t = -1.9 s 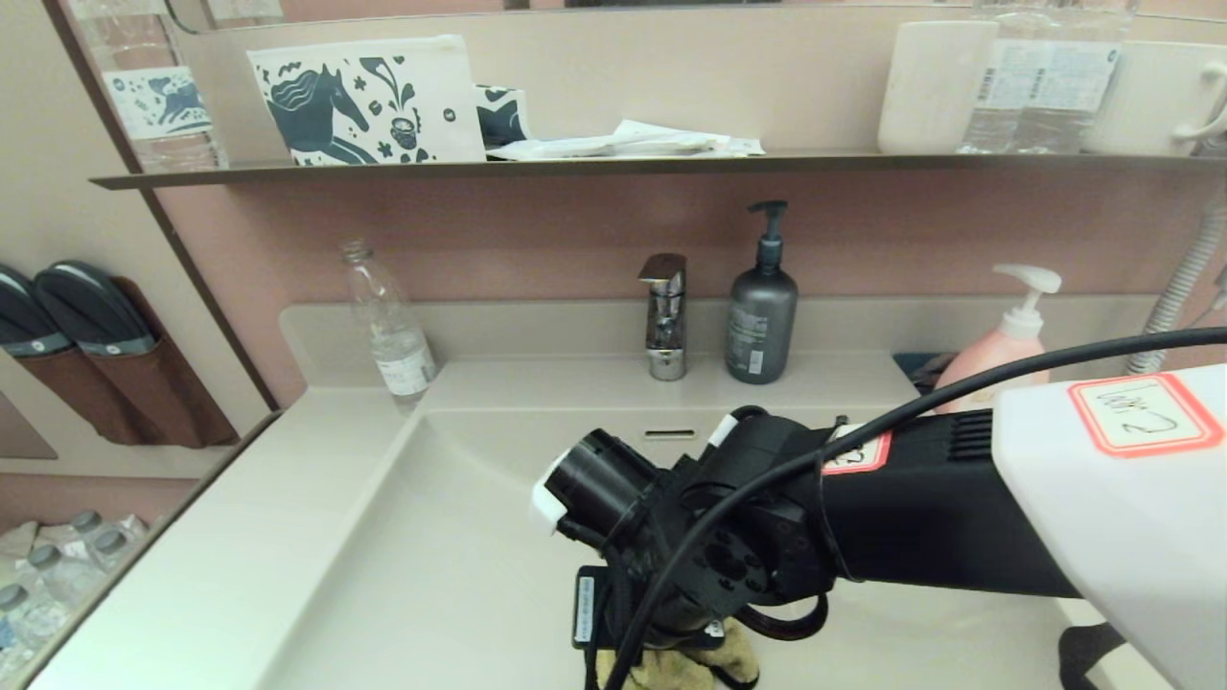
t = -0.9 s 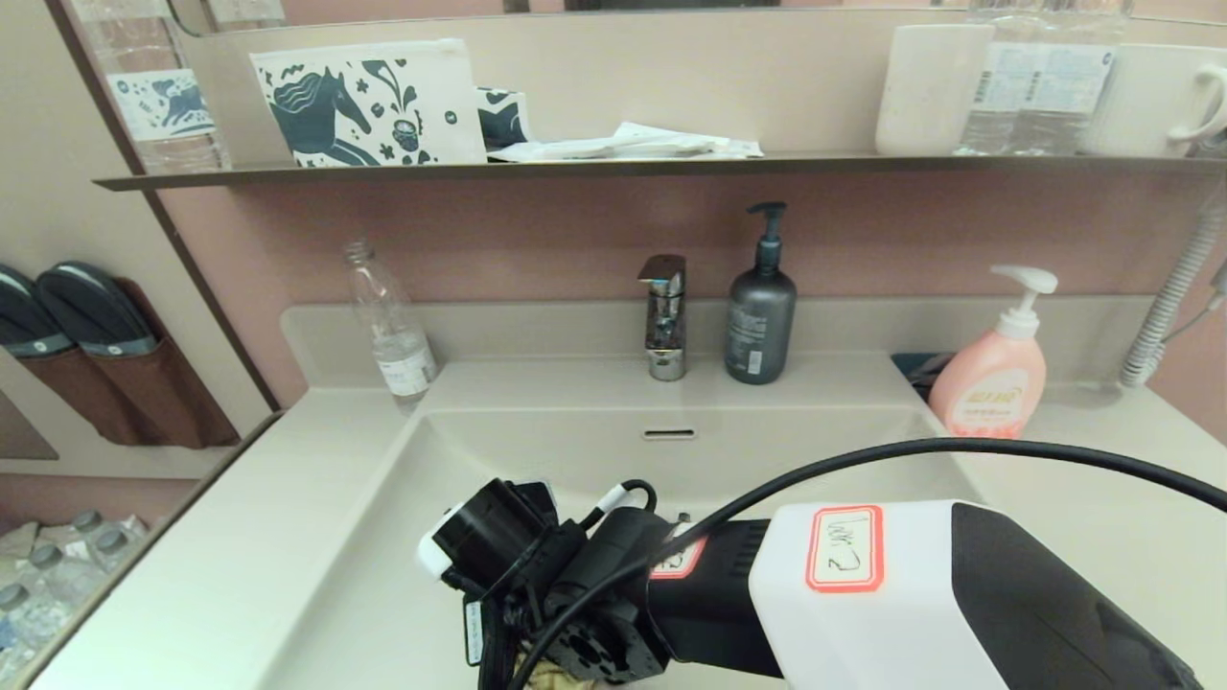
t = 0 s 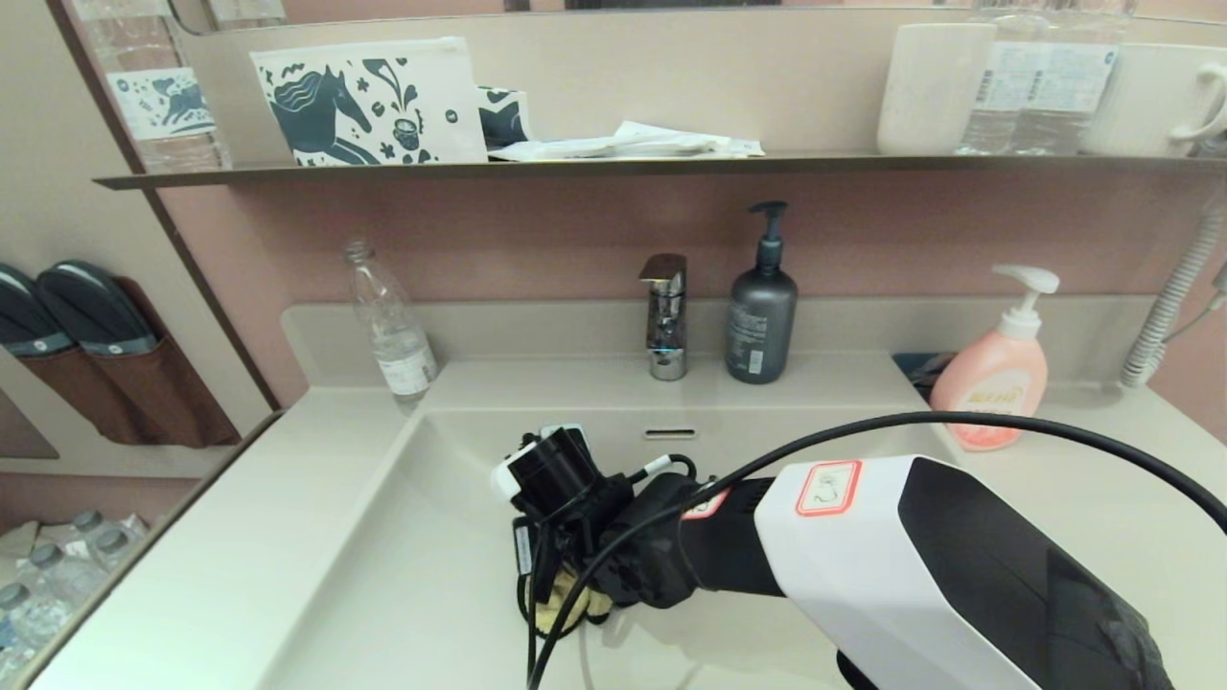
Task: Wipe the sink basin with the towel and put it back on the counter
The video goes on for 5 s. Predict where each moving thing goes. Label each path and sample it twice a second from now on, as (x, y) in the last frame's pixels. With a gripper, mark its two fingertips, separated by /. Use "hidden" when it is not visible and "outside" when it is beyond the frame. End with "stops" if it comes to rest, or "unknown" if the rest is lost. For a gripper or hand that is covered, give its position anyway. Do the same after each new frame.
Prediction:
yellow towel with black trim: (569, 594) (591, 560) (619, 537) (647, 523) (663, 523) (702, 540) (741, 557) (794, 613) hidden hidden hidden
robot's right gripper: (557, 519)/(562, 518) (610, 489)/(614, 488) (655, 471)/(659, 471) (679, 468)/(684, 467) (689, 466)/(693, 465) (709, 478)/(714, 477) (754, 499)/(759, 498) (815, 543)/(820, 541) (775, 613)/(780, 611) (654, 615)/(660, 614) (558, 569)/(563, 568)

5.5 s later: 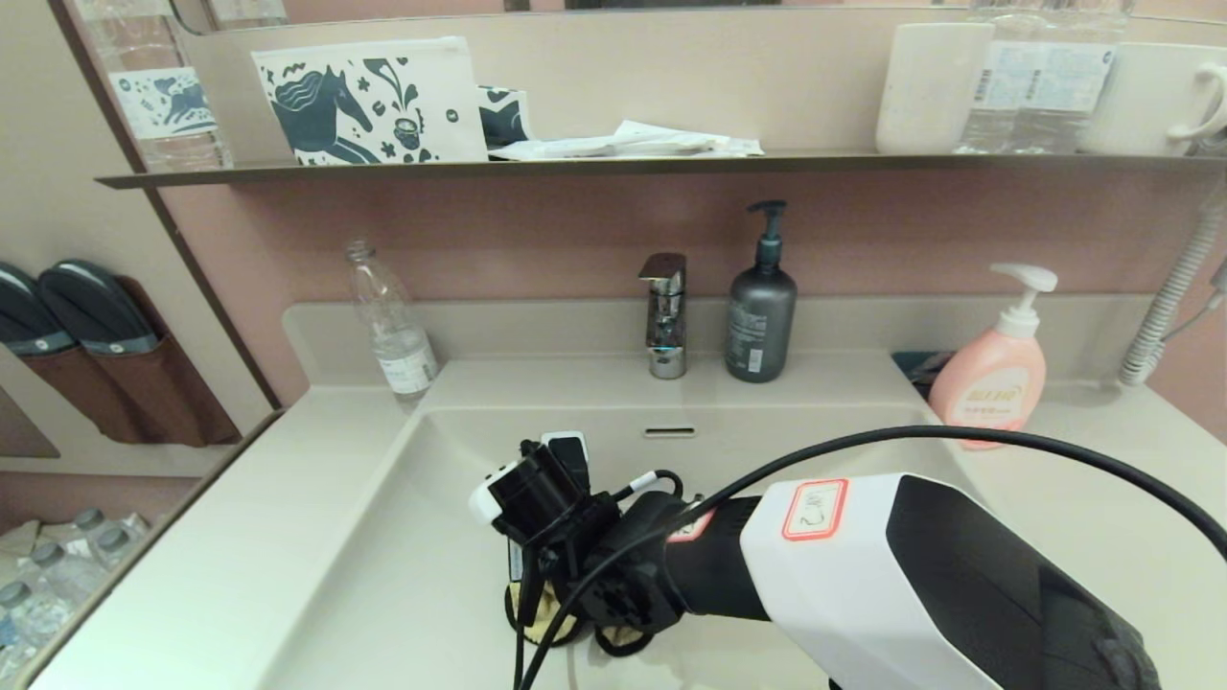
yellow towel with black trim: (571, 609) (579, 574) (613, 564) (651, 552) (707, 554) (756, 587) (748, 640) (671, 673) (623, 663) (591, 650) (625, 639)
robot's right gripper: (558, 519)/(563, 519) (592, 499)/(596, 498) (641, 500)/(646, 499) (690, 502)/(695, 501) (754, 524)/(759, 523) (806, 556)/(811, 555) (782, 623)/(787, 621) (694, 620)/(699, 619) (601, 572)/(607, 571) (564, 552)/(569, 551) (615, 545)/(620, 544)

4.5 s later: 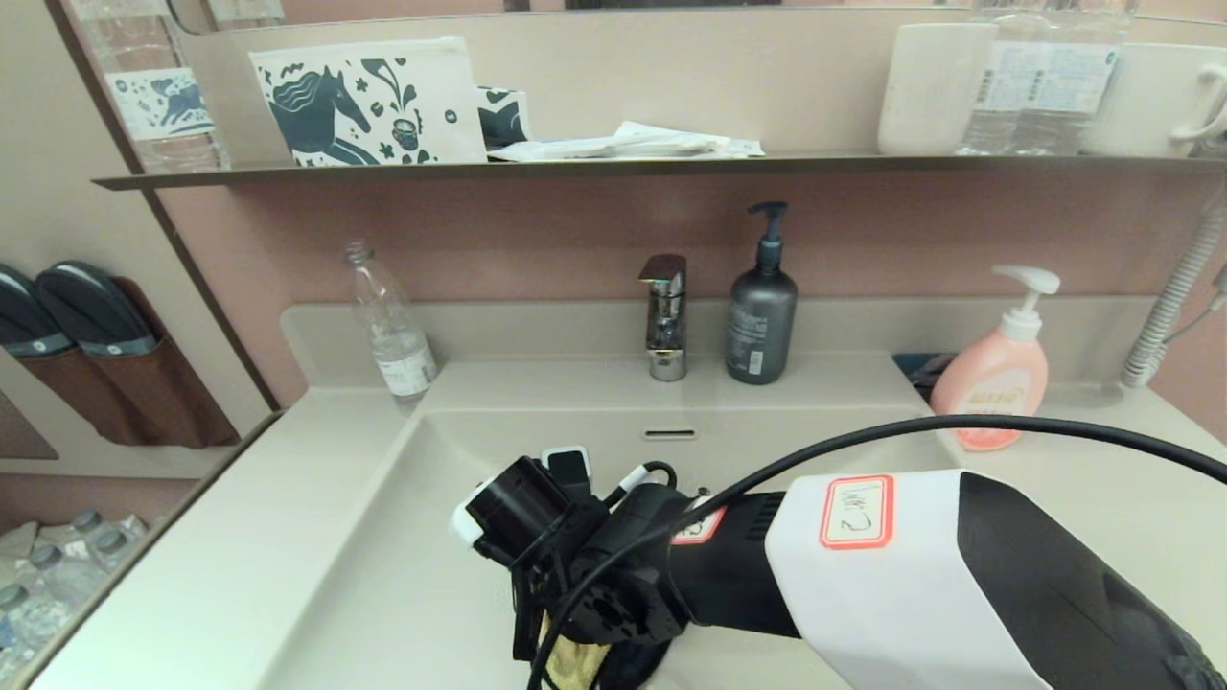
yellow towel with black trim: (591, 650) (614, 645) (771, 566) (877, 493) (886, 454) (875, 441) (873, 436) (872, 425) (872, 427) (879, 446) (876, 443)
robot's right gripper: (564, 553)/(570, 552) (604, 547)/(610, 545) (761, 485)/(767, 484) (868, 412)/(874, 412) (871, 369)/(876, 370) (864, 370)/(870, 371) (854, 366)/(859, 367) (845, 349)/(850, 349) (844, 354)/(849, 355) (872, 396)/(878, 397) (866, 367)/(872, 368)

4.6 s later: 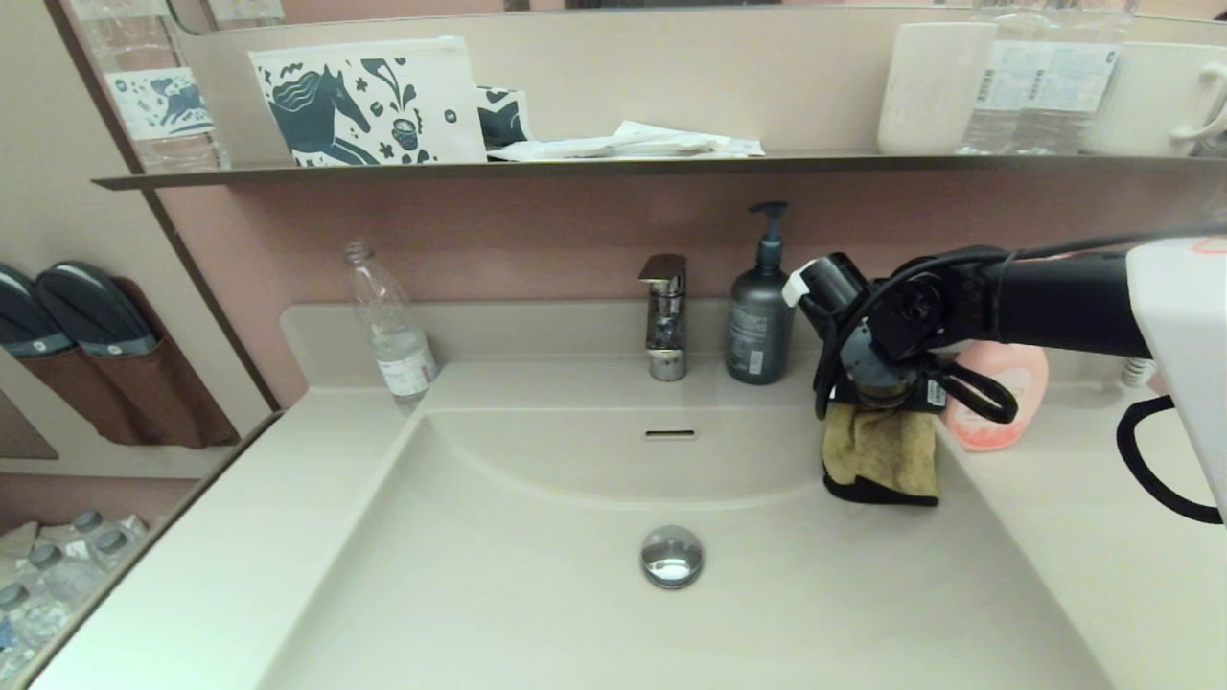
yellow towel with black trim: (880, 450) (874, 441) (869, 431) (872, 440) (907, 464) (1144, 442) (1142, 439) (1123, 437) (1109, 463) (1096, 491) (1095, 493)
robot's right gripper: (877, 399)/(882, 399) (860, 349)/(865, 350) (846, 333)/(850, 335) (858, 380)/(863, 380) (916, 396)/(922, 397) (1129, 356)/(1139, 356) outside (1117, 361)/(1124, 363) (1072, 391)/(1078, 393) (1059, 394)/(1126, 413) (1073, 383)/(1175, 407)

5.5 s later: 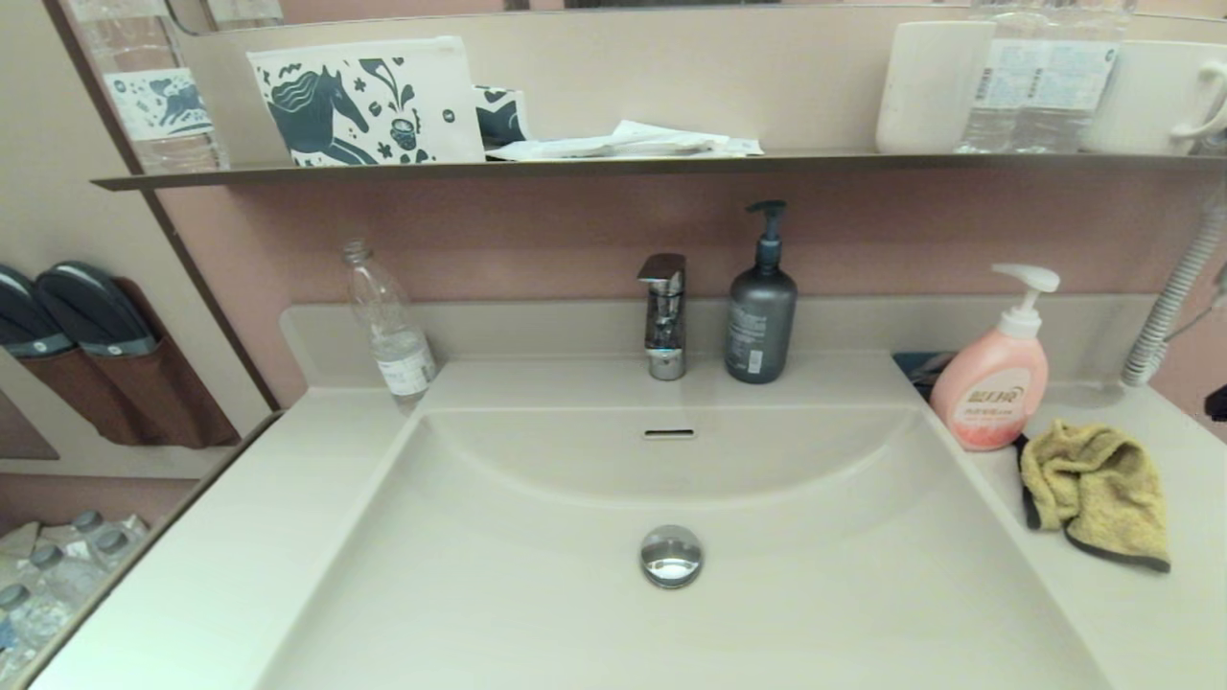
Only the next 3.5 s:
robot's right gripper: (1195, 403)/(1197, 404) outside outside outside outside outside outside outside

